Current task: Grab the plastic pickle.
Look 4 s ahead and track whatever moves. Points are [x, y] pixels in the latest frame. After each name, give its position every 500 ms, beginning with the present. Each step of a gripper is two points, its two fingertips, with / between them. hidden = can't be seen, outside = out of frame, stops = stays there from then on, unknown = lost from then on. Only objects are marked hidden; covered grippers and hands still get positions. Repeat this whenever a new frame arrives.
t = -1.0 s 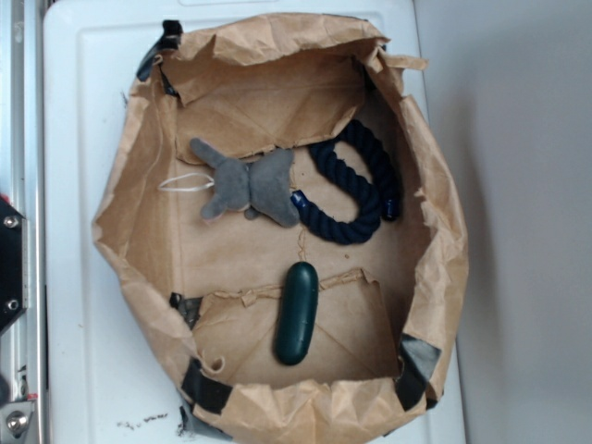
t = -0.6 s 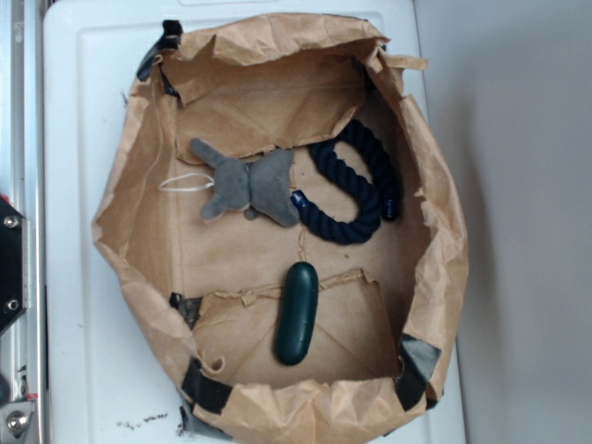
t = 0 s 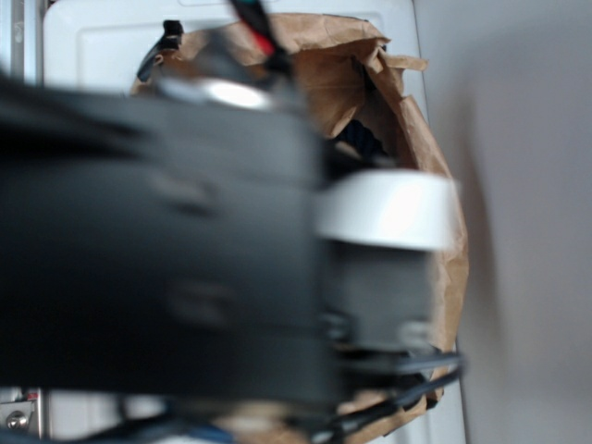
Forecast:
dark green plastic pickle: hidden hidden hidden [296, 313] [296, 313] hidden hidden hidden [270, 207]
robot gripper: [254, 213]/[254, 324] [335, 220]/[336, 331] [319, 213]/[328, 319] [242, 151]/[278, 234] [264, 199]/[319, 254] [261, 291]/[327, 328] [270, 310]/[321, 327] [292, 257]/[332, 279] [265, 176]/[302, 220]

